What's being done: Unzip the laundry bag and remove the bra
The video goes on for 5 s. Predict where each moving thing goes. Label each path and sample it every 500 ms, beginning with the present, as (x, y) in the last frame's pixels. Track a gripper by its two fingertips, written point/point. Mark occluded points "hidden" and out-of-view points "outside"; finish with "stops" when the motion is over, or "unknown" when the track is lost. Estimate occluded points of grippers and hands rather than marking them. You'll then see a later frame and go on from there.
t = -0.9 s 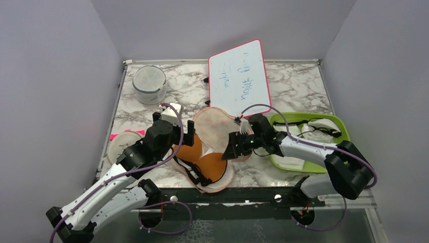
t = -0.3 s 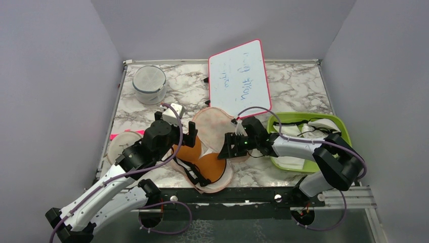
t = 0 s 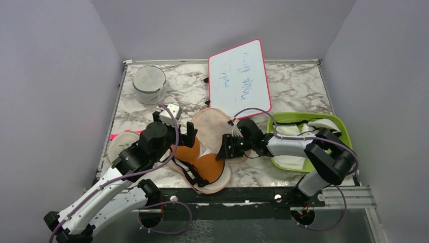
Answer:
orange bra with black straps: (198, 162) (196, 162) (196, 161) (204, 147) (235, 127) (281, 110) (321, 125) (297, 149) stops
robot's right gripper: (216, 159)/(223, 158) (217, 156)/(218, 156) (218, 151)/(218, 151) (218, 136)/(219, 135) (242, 112)/(243, 112) (297, 91)/(298, 91) (334, 105)/(336, 106) (294, 124)/(295, 124) (288, 127)/(289, 127) (279, 117)/(290, 119) (245, 130)/(258, 125)

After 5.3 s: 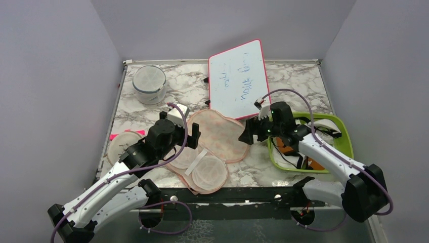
peach patterned mesh laundry bag: (208, 151) (208, 151) (208, 151) (212, 141) (216, 131) (211, 148) (211, 153) (211, 153) (196, 144) (190, 139) (189, 136)
robot's left gripper: (179, 124)/(200, 132) (179, 124)/(200, 132) (179, 124)/(200, 132) (177, 123)/(199, 131) (171, 122)/(194, 128) (167, 121)/(190, 126) stops
robot's right gripper: (239, 139)/(251, 133) (236, 141)/(251, 135) (230, 140)/(238, 137) (229, 117)/(230, 117) (225, 122)/(225, 122) (216, 164)/(218, 160) (205, 168)/(214, 156) (209, 169)/(221, 158) (192, 159)/(207, 153) (181, 139)/(199, 135) (254, 92)/(274, 91)

